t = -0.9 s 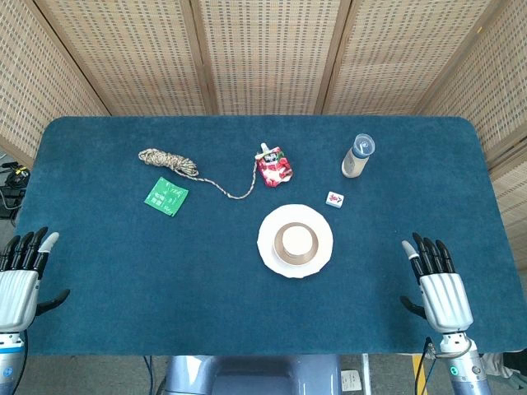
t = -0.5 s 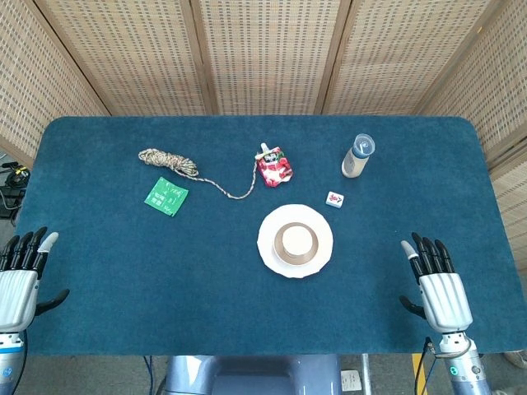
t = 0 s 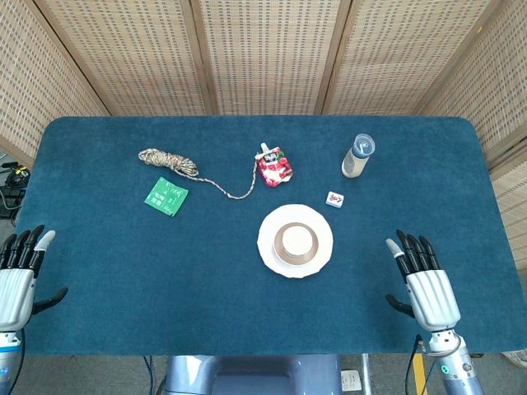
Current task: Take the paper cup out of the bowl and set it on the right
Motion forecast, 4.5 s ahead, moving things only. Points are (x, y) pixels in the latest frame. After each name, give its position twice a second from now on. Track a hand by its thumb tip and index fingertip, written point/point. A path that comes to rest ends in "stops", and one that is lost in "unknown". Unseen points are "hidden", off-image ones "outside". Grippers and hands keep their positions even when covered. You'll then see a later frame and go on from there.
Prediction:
white paper cup: (296, 241) (296, 241) (296, 241) (296, 241) (294, 245) (304, 228) (349, 217) (373, 223) (378, 224) (380, 224)
right robot hand: (387, 295)/(388, 240) (334, 273)/(321, 218) (301, 258)/(289, 217) (301, 259)/(291, 221) (298, 257)/(289, 223) (308, 240)/(300, 205) (352, 230)/(350, 195) (375, 235)/(374, 198) (380, 247)/(380, 197) (392, 267)/(396, 212)

